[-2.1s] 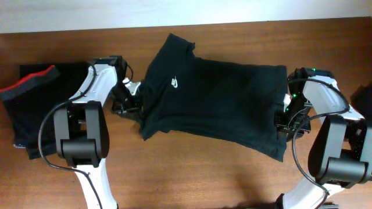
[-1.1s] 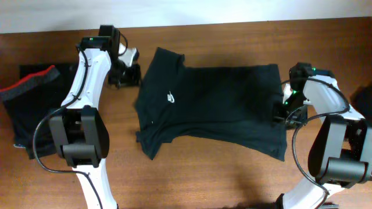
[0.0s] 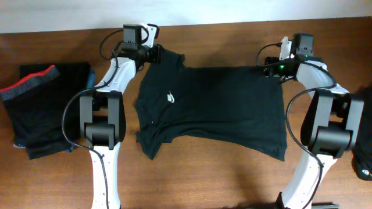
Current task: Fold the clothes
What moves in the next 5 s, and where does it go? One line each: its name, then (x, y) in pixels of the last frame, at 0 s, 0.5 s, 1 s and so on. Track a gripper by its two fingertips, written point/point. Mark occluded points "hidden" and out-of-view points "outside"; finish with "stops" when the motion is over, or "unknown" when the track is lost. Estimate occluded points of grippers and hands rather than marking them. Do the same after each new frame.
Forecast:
dark green t-shirt: (210, 103) (210, 103) (210, 103) (211, 102) (211, 102) (211, 103) (211, 104) (211, 110) (212, 116) stops
robot's left gripper: (155, 48)/(165, 50) (156, 52)/(164, 54) (163, 56)/(163, 56) (164, 56)/(164, 56) (164, 52)/(164, 52) (162, 44)/(162, 44) (149, 41)/(149, 41) (143, 63)/(143, 63) (139, 75)/(139, 75) (139, 80)/(139, 80) (138, 80)/(138, 80)
robot's right gripper: (264, 68)/(283, 70) (263, 70)/(280, 71) (269, 70)/(273, 71) (270, 67)/(277, 68) (275, 63)/(275, 63) (275, 70)/(275, 70) (281, 68)/(281, 68) (284, 88)/(284, 88) (287, 98)/(293, 100) (276, 100)/(282, 101) (273, 100)/(280, 102)

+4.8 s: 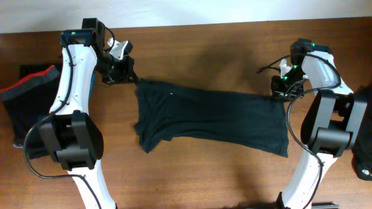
dark green t-shirt: (212, 117) (212, 117) (212, 117) (212, 107) (212, 112) (212, 116) (212, 116) (212, 116) (212, 116) (212, 114) (215, 105)
robot's left gripper: (138, 80)/(138, 80) (138, 80)/(138, 80) (138, 80)/(138, 80) (137, 54)/(137, 54) (145, 75)/(145, 75) (139, 82)/(139, 82) (138, 88)/(141, 88) (138, 84)/(141, 84) (153, 101)/(155, 101) (155, 91)/(158, 91) (155, 81)/(159, 81)
robot's right gripper: (272, 100)/(278, 101) (273, 99)/(281, 101) (276, 102)/(276, 102) (287, 64)/(287, 64) (286, 81)/(286, 81) (286, 95)/(286, 95) (286, 100)/(292, 100) (282, 104)/(287, 104) (276, 113)/(281, 114) (273, 105)/(279, 106) (272, 84)/(280, 85)

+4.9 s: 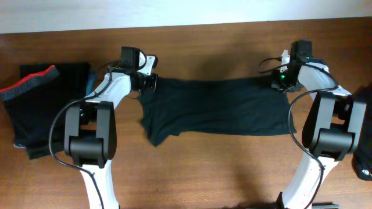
dark green t-shirt: (214, 107) (216, 99) stops
robot's left gripper: (156, 86)/(159, 87) (151, 71)/(155, 71) (146, 66)/(151, 67) (124, 84)/(134, 84) (147, 138)/(155, 135) (154, 139)/(162, 139) (153, 131)/(157, 131) (159, 120)/(159, 120) (149, 98)/(158, 98) (145, 134)/(148, 134) (148, 130)/(159, 129)
robot's right gripper: (272, 86)/(280, 87) (271, 82)/(280, 83) (267, 81)/(283, 83) (292, 99)/(317, 108) (276, 130)/(298, 141) (275, 127)/(296, 138) (276, 127)/(296, 138) (276, 127)/(296, 138) (275, 130)/(294, 140) stops

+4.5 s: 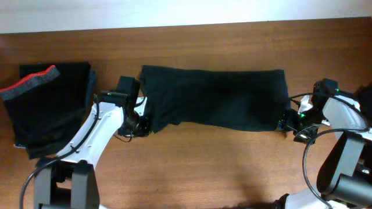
robot's left gripper: (145, 134)/(148, 134) (148, 130)/(159, 129) (151, 128)/(161, 127) (160, 99)/(160, 99) (155, 101)/(163, 100) (137, 108)/(150, 108) (146, 114)/(157, 114) (154, 127)/(154, 127) (148, 133)/(148, 133) (146, 141)/(146, 141) (147, 139)/(147, 139)
robot's right gripper: (275, 129)/(294, 139) (275, 129)/(294, 140) (275, 130)/(294, 140) (275, 130)/(294, 140) (275, 130)/(294, 141) (275, 130)/(294, 141) (275, 130)/(294, 141) (275, 131)/(294, 141) (275, 131)/(294, 141) (276, 126)/(295, 136) (282, 126)/(299, 134)

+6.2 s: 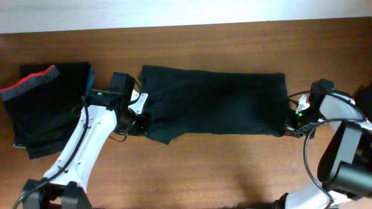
dark green t-shirt: (213, 103) (214, 100) (214, 96) stops
robot's left gripper: (146, 131)/(146, 131) (149, 117)/(149, 117) (150, 110)/(150, 110) (148, 110)/(148, 110) (147, 104)/(147, 104) (148, 99)/(148, 99) (140, 96)/(140, 96) (141, 92)/(141, 92) (144, 97)/(144, 97) (145, 92)/(145, 92) (145, 92)/(145, 92)
robot's right gripper: (284, 133)/(284, 133) (288, 122)/(288, 122) (290, 117)/(290, 118) (290, 119)/(290, 119) (288, 123)/(289, 124) (284, 130)/(284, 130) (291, 125)/(291, 125) (291, 124)/(292, 124) (291, 120)/(294, 122) (285, 104)/(287, 105) (285, 105)/(286, 106)

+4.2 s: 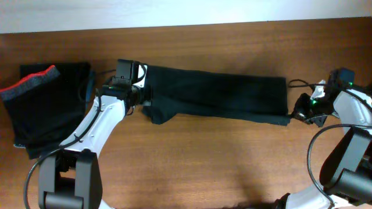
robot's left gripper: (145, 94)/(145, 94) (145, 88)/(145, 88) (144, 92)/(147, 92) (147, 91)/(150, 91) (155, 101)/(161, 101) (166, 108)/(172, 108) (166, 109)/(171, 110) (160, 106)/(165, 106) (165, 108)/(165, 108) (167, 95)/(167, 95) (170, 69)/(170, 69)
robot's right gripper: (292, 115)/(294, 116) (284, 103)/(286, 104) (287, 104)/(289, 105) (288, 102)/(292, 104) (285, 100)/(290, 103) (284, 101)/(290, 104) stops

